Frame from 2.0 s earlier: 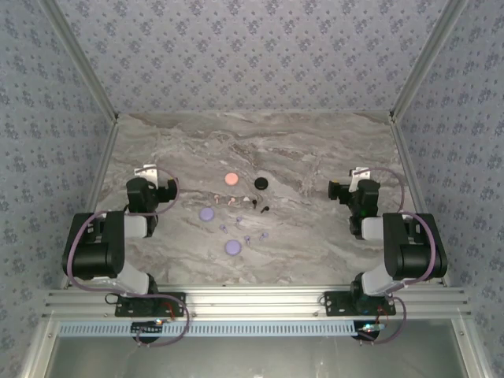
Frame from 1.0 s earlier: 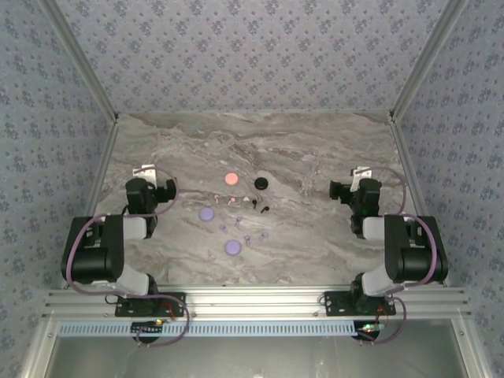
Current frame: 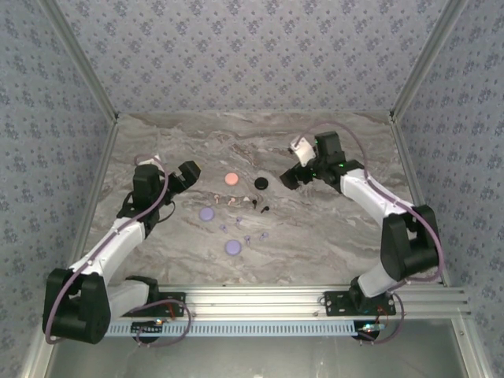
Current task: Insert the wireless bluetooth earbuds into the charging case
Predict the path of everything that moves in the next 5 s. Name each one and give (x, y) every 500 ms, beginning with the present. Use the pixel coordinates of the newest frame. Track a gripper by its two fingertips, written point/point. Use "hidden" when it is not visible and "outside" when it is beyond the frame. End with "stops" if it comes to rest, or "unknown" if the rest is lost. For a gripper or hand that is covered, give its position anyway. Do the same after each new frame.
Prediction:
black round charging case: (261, 183) (261, 183) (261, 184) (261, 185) (261, 184) (267, 169) (270, 170) (270, 172) (269, 172) (269, 170) (269, 166)
robot's left gripper: (178, 179)/(196, 166) (180, 180)/(197, 167) (180, 182)/(197, 167) (180, 182)/(197, 168) (180, 183)/(197, 169) (212, 170)/(227, 163) (252, 172)/(263, 170) (265, 172)/(271, 170) (267, 172)/(272, 171) (268, 173)/(270, 172) (265, 169)/(267, 169)
robot's right gripper: (283, 175)/(302, 159) (266, 187)/(276, 166) (261, 193)/(265, 171) (261, 195)/(262, 176) (262, 191)/(262, 181) (268, 171)/(270, 160) (272, 177)/(275, 165) (268, 178)/(272, 166) (268, 178)/(272, 165) (268, 179)/(273, 165) (278, 177)/(291, 151)

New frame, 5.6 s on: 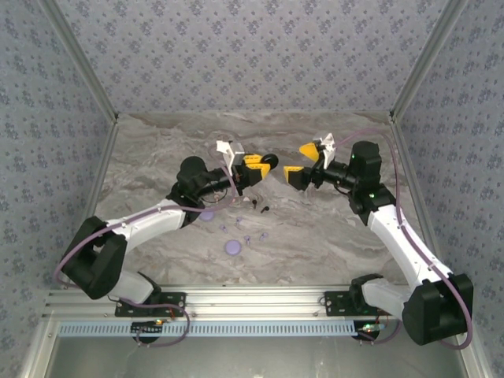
black round charging case: (269, 161) (270, 163) (272, 164) (272, 164) (270, 165) (270, 165) (269, 165) (262, 167) (242, 173) (228, 178) (226, 180)
robot's left gripper: (266, 161)/(268, 165) (269, 166)/(271, 170) (269, 167)/(271, 171) (268, 167)/(270, 171) (267, 169)/(269, 173) (267, 169)/(269, 174) (267, 169)/(269, 173) (261, 168)/(263, 172) (239, 177)/(242, 180) (223, 182)/(227, 185) (224, 184)/(227, 187)
robot's right gripper: (284, 168)/(299, 150) (276, 167)/(290, 148) (275, 158)/(290, 140) (282, 156)/(298, 139) (279, 166)/(292, 147) (273, 164)/(286, 146) (273, 163)/(287, 145) (283, 165)/(298, 149) (274, 200)/(291, 198) (256, 196)/(268, 195) (250, 203)/(259, 201)

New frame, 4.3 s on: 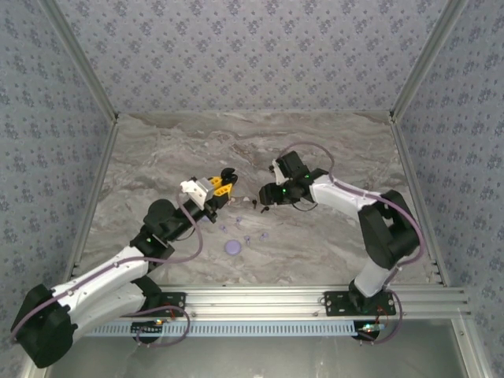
black round charging case: (229, 176) (227, 179) (226, 180) (233, 176) (245, 169) (257, 162) (272, 162) stops
robot's left gripper: (227, 181)/(230, 184) (224, 184)/(227, 187) (224, 184)/(227, 187) (224, 184)/(227, 187) (227, 185)/(230, 188) (252, 165)/(255, 167) (269, 165)/(271, 169) stops
robot's right gripper: (263, 199)/(276, 198) (250, 199)/(261, 198) (248, 204)/(257, 201) (251, 203)/(257, 201) (259, 188)/(264, 186) (286, 157)/(291, 156) (277, 161)/(281, 160) (272, 161)/(276, 160) (270, 159)/(274, 157) stops

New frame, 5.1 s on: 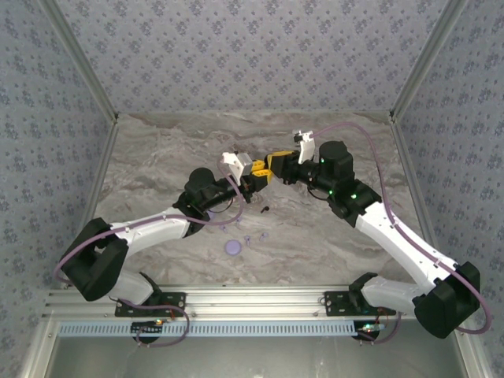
black round charging case: (272, 163) (271, 163) (271, 163) (265, 165) (247, 164) (243, 167) stops
robot's left gripper: (270, 166)/(272, 170) (269, 167)/(272, 170) (269, 166)/(271, 169) (261, 168)/(264, 171) (244, 168)/(247, 172) (239, 171)/(242, 175) stops
robot's right gripper: (269, 158)/(273, 156) (267, 159)/(272, 157) (264, 158)/(273, 154) (284, 153)/(308, 149) (272, 190)/(289, 191) (255, 201)/(273, 198) (258, 205)/(273, 201) (262, 210)/(274, 206) (264, 211)/(274, 208) (262, 207)/(270, 205) (264, 208)/(269, 206)

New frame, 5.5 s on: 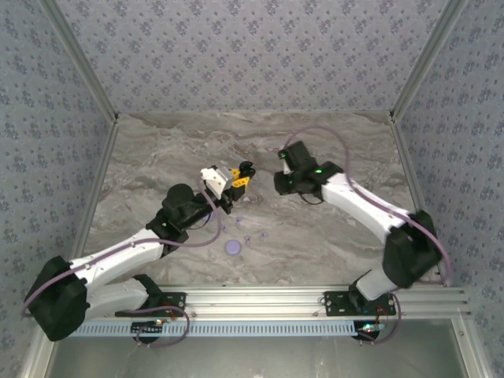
black round charging case: (247, 170) (262, 169) (266, 167) (266, 167) (266, 167) (266, 167) (266, 167) (268, 166) (269, 166) hidden (270, 164)
robot's left gripper: (244, 174)/(247, 177) (260, 172)/(263, 175) (264, 171)/(266, 174) (264, 171)/(266, 174) (264, 171)/(266, 174) (264, 171)/(266, 174) (264, 171)/(266, 174) (267, 171)/(270, 174) (268, 169)/(270, 173) (269, 169)/(271, 173) (266, 162)/(268, 165)
robot's right gripper: (278, 184)/(284, 183) (290, 155)/(295, 155) (274, 155)/(278, 155) (271, 158)/(276, 157) (270, 160)/(275, 159) (268, 161)/(274, 160) (278, 146)/(301, 143) (266, 164)/(279, 160) (262, 168)/(273, 162) (265, 170)/(276, 161) (300, 162)/(325, 158)

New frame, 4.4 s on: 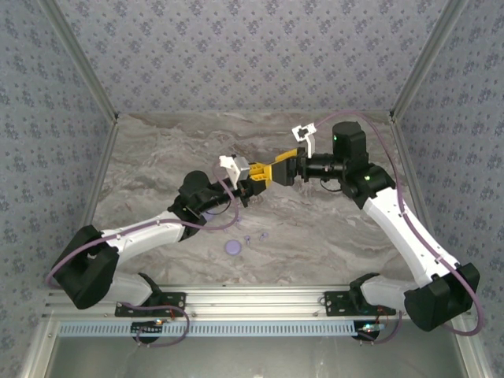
black round charging case: hidden (269, 164) (275, 163) (280, 172) stops
robot's left gripper: (269, 169)/(271, 173) (267, 167)/(270, 171) (271, 163)/(274, 164) (280, 174)/(282, 173) (278, 175)/(284, 174) (267, 172)/(279, 170) (234, 154)/(248, 153) (175, 169)/(192, 162) (162, 179)/(178, 169) stops
robot's right gripper: (264, 169)/(276, 161) (281, 163)/(303, 156) (324, 168)/(346, 175) (324, 169)/(345, 177) (324, 171)/(345, 178) (324, 173)/(346, 181) (299, 196)/(323, 195) (247, 237)/(265, 219) (228, 259)/(235, 234) (233, 261)/(237, 238) (234, 255)/(237, 241)

